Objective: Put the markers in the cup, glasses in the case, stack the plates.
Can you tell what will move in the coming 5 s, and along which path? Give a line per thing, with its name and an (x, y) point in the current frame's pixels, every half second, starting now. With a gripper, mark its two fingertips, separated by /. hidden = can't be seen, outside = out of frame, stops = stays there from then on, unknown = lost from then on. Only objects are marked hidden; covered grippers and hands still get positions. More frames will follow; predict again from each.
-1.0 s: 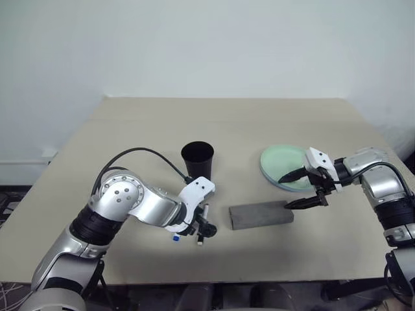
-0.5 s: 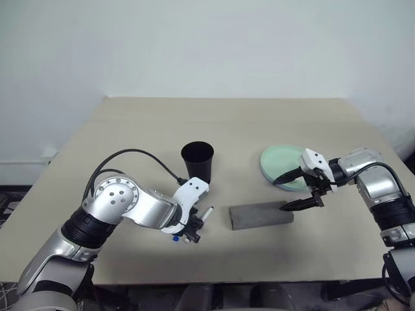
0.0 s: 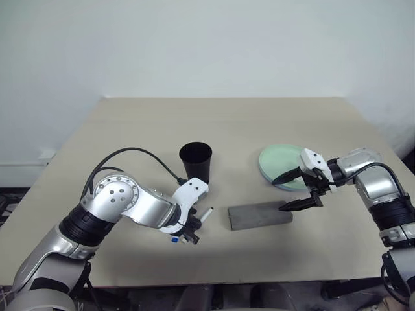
white marker with black cap: (198, 225) (207, 220) (222, 159) (196, 120) (194, 127) (196, 139) hidden (199, 168) stops
left gripper: (196, 221)/(201, 224) (206, 218)/(211, 222) (219, 158)/(224, 162) (196, 121)/(200, 124) (193, 128)/(198, 130) (195, 139)/(199, 142) (188, 141)/(206, 149) (178, 125)/(199, 134) (171, 169)/(194, 177) (174, 198)/(197, 204) (177, 204)/(190, 207)
right gripper: (271, 183)/(278, 209) (271, 181)/(278, 206) (270, 177)/(277, 203) (268, 176)/(274, 201) (268, 176)/(274, 201) (267, 174)/(272, 199) (269, 168)/(274, 192) stops

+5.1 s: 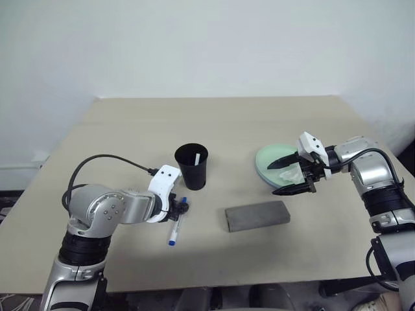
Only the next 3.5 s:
white marker with blue cap: (178, 221) (168, 224) (173, 189) (182, 138) (193, 130) (198, 138) (193, 143) (200, 163)
left gripper: (178, 205)/(188, 207) (176, 207)/(182, 210) (183, 171)/(189, 175) (185, 117)/(191, 121) (195, 110)/(201, 112) (199, 120)/(205, 123) (194, 128)/(200, 131) (187, 125)/(208, 135)
right gripper: (267, 168)/(272, 193) (265, 168)/(271, 193) (264, 169)/(270, 193) (264, 169)/(269, 193) (263, 169)/(268, 193) (263, 168)/(267, 193) (267, 150)/(270, 174) (268, 150)/(271, 174)

